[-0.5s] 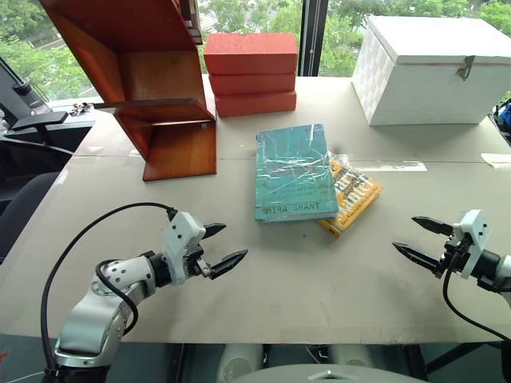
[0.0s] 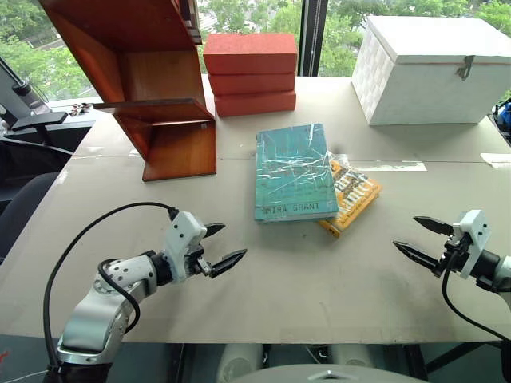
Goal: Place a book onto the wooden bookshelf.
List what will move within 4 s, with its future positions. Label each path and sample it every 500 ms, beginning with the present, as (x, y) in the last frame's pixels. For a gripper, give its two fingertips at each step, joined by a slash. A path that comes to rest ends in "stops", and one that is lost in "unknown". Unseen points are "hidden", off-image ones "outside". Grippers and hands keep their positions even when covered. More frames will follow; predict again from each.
teal book: (294, 172) (294, 172) (294, 172) (300, 172) (329, 114) (259, 14) (193, 65) (161, 80) (150, 86)
left gripper: (248, 250)/(226, 225) (256, 226)/(242, 217) (265, 203)/(257, 209) (287, 194)/(281, 202) (299, 166)/(294, 170) (194, 30)/(197, 44) (133, 62)/(137, 76) (94, 69)/(102, 96) (69, 64)/(83, 109)
right gripper: (393, 242)/(413, 218) (400, 233)/(417, 204) (408, 223)/(421, 191) (406, 229)/(419, 195) (412, 210)/(428, 177) (417, 139)/(428, 109) (407, 113)/(414, 87) (399, 108)/(405, 85) (397, 108)/(404, 85)

